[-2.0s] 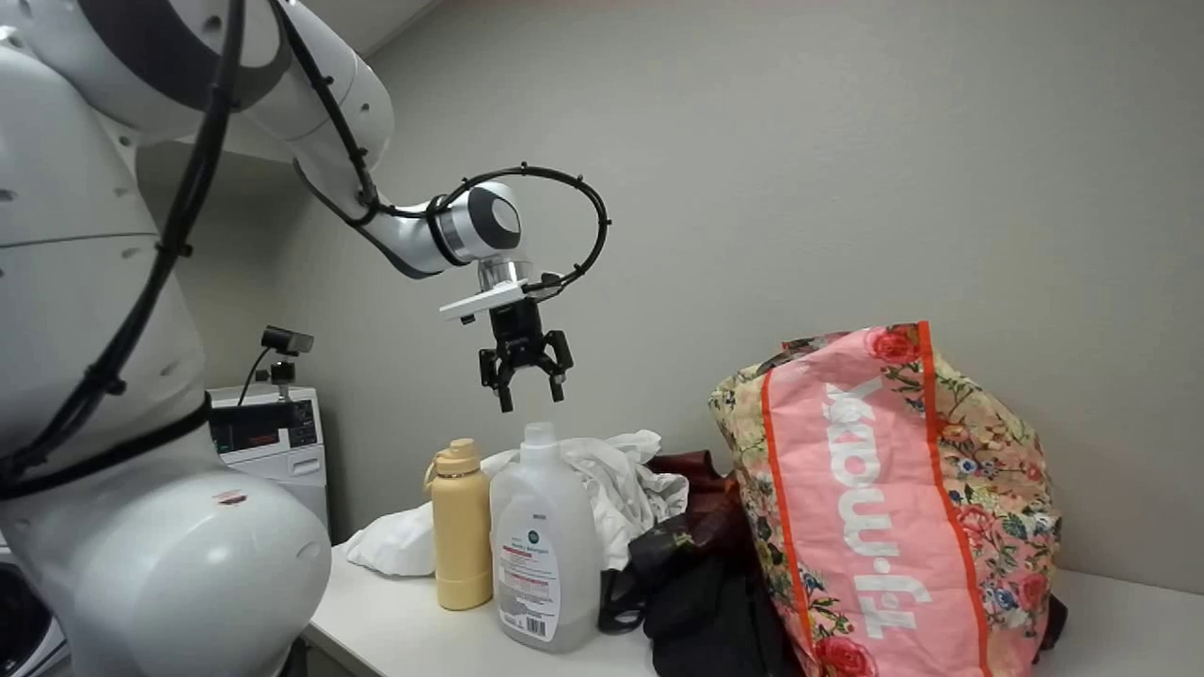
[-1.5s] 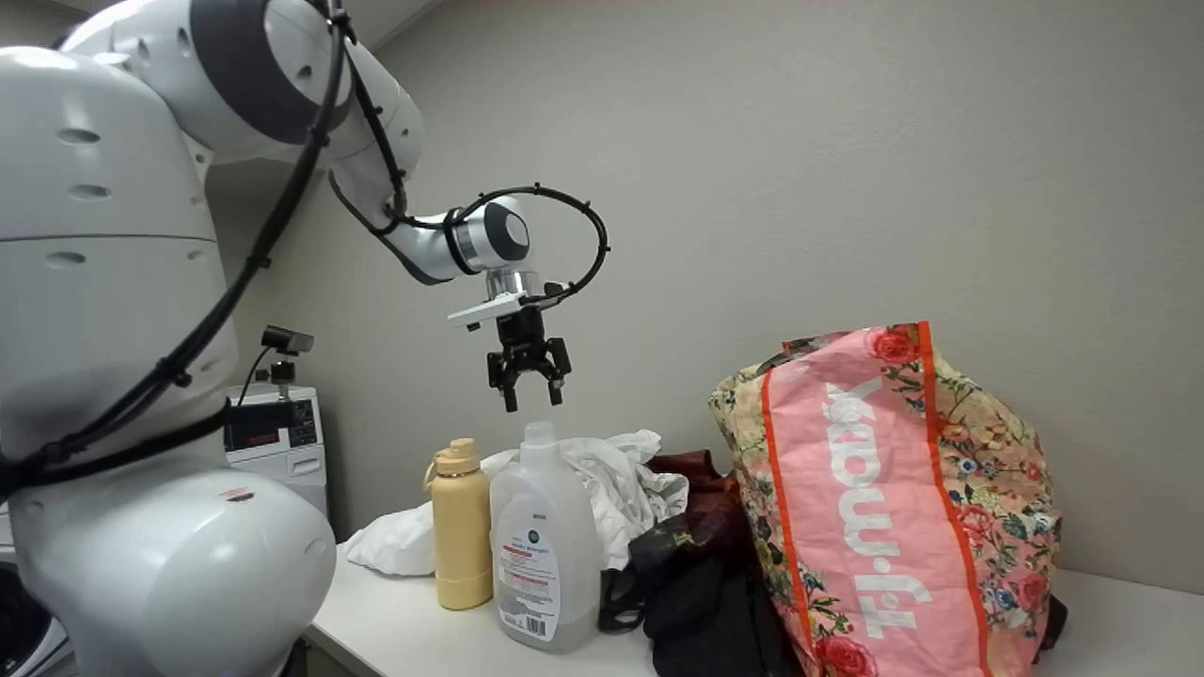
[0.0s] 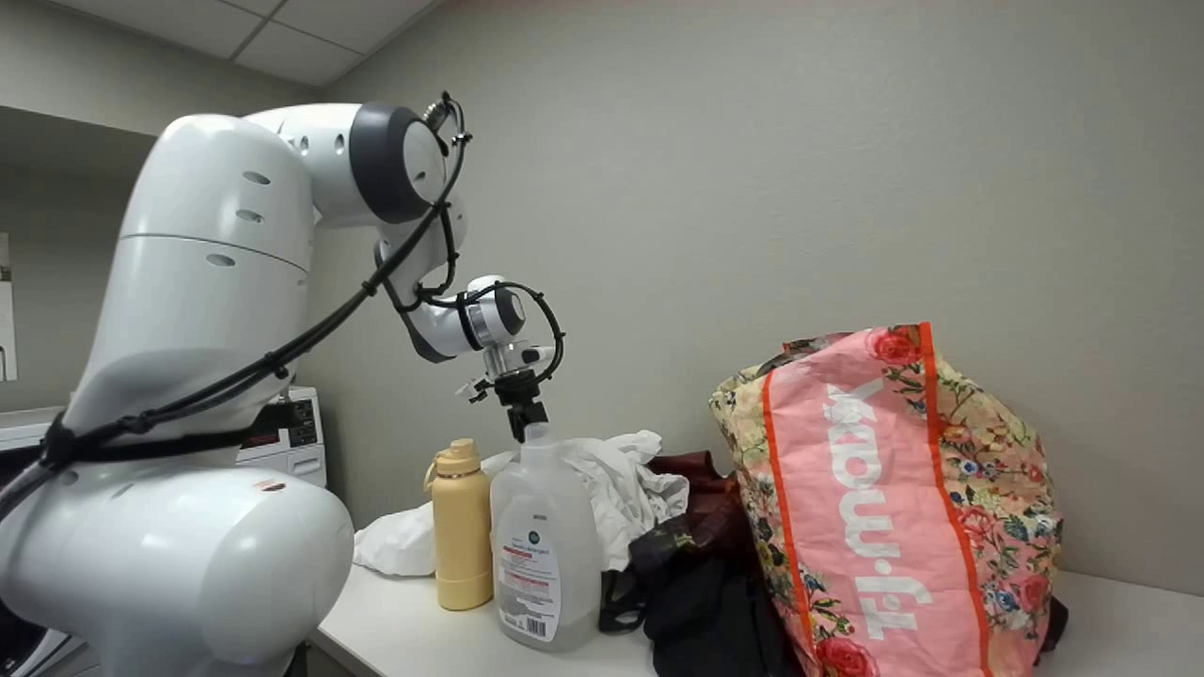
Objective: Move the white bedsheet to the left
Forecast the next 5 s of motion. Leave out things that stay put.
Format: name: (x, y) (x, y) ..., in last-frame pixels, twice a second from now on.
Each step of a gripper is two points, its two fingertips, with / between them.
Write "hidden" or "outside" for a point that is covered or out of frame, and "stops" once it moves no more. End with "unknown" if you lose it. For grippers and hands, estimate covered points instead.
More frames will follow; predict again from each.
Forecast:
white bedsheet: (532, 506) (532, 506) (532, 506) (538, 487) (537, 459) (532, 448) (532, 458) (532, 469) (532, 472) (532, 472) (539, 482)
gripper: (548, 462)/(532, 460) (537, 481)/(531, 480) (536, 478)/(535, 478) (549, 398)/(548, 398) (526, 315)/(525, 314) (492, 300)/(491, 300) (488, 333)/(487, 332) (492, 363)/(491, 362) (495, 362)/(494, 362) (495, 365)/(494, 364) (503, 369)/(498, 365)

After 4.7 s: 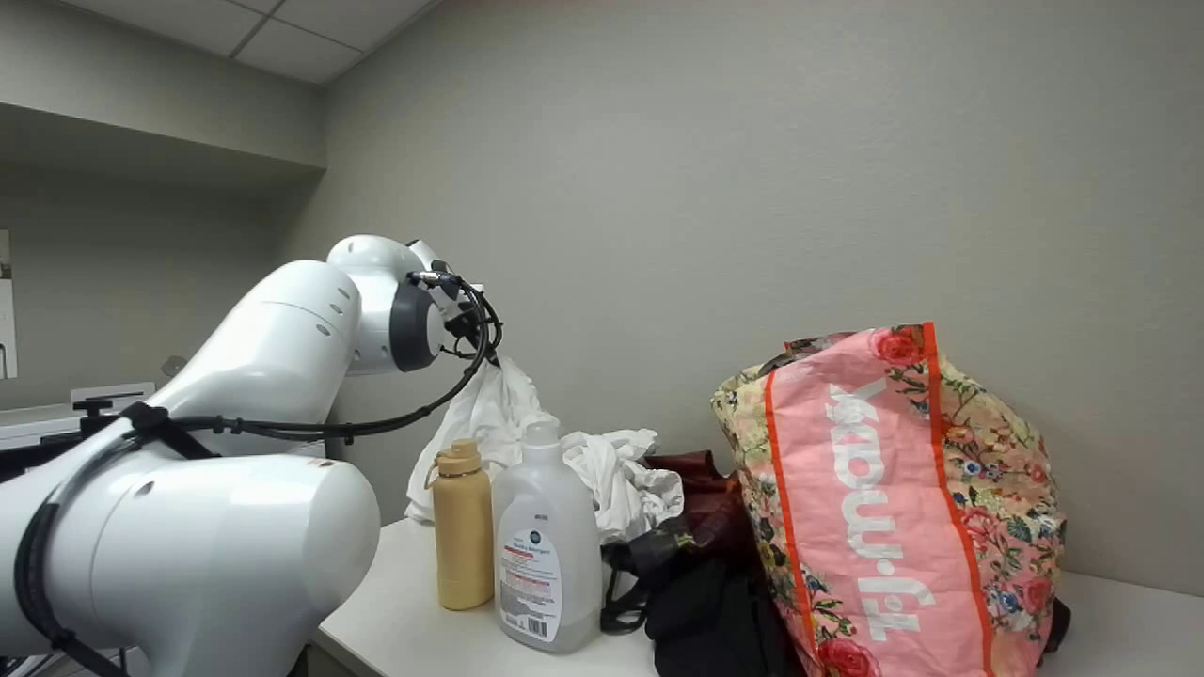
white bedsheet: (532, 472) (544, 489) stops
gripper: (497, 365)/(496, 365) (510, 371)/(501, 365) (538, 367)/(527, 359) (585, 366)/(575, 358) (610, 408)/(603, 402) (604, 448)/(601, 441) (577, 500)/(575, 486) (573, 513)/(571, 501) (573, 512)/(573, 510) (571, 510)/(571, 509) (573, 474)/(573, 473)

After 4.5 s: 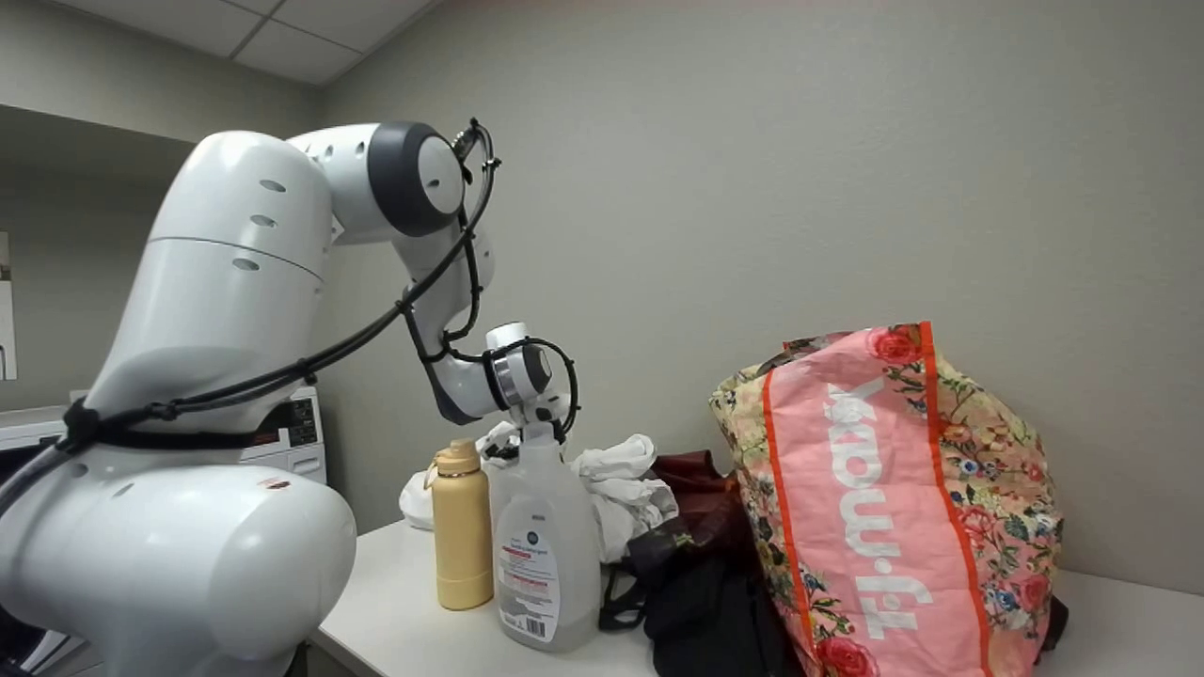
gripper: (571, 510)/(571, 509) (573, 482)/(573, 481) (553, 374)/(553, 373) (493, 334)/(493, 334) (466, 358)/(466, 357) (517, 361)/(515, 359) (583, 379)/(575, 373) (612, 414)/(604, 408) (584, 461)/(579, 452) (572, 487)/(571, 481) (564, 489)/(564, 488)

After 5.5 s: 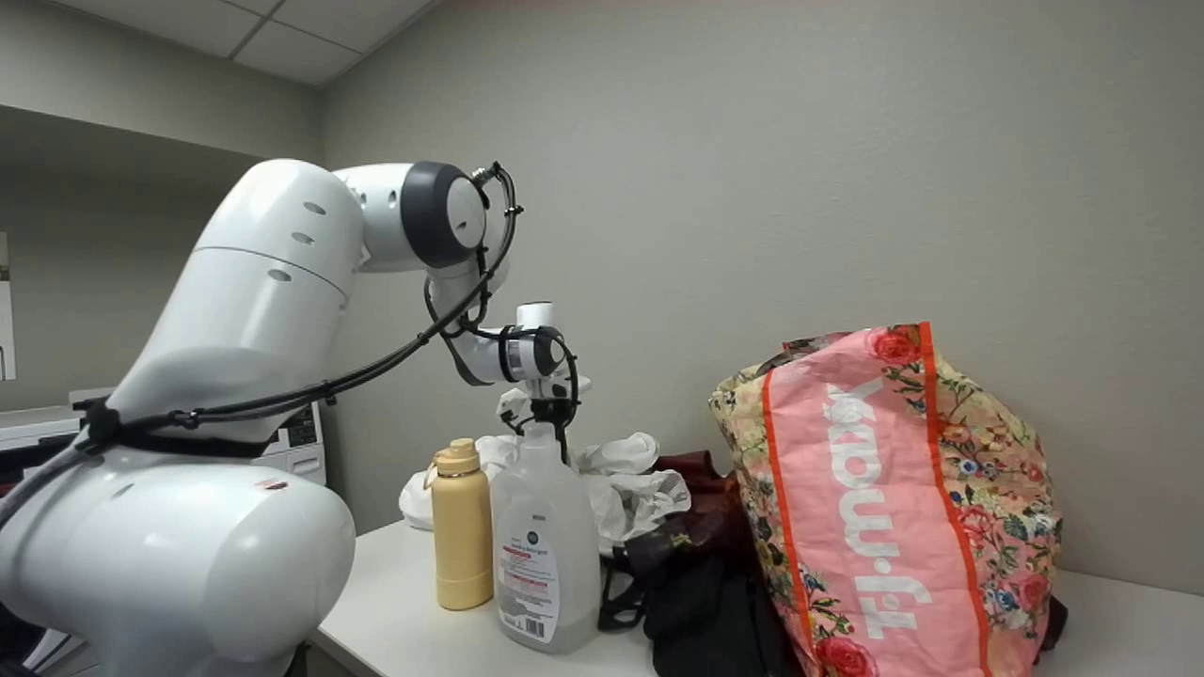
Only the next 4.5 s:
white bedsheet: (549, 495) (538, 474) (528, 463) (523, 468) (519, 478) stops
gripper: (564, 480)/(564, 479) (534, 384)/(533, 383) (477, 360)/(476, 359) (423, 392)/(421, 391) (418, 426)/(416, 425) (444, 431)/(433, 423) (478, 417)/(461, 406) (532, 405)/(518, 394) (563, 402)/(549, 394) (576, 409)/(562, 403)

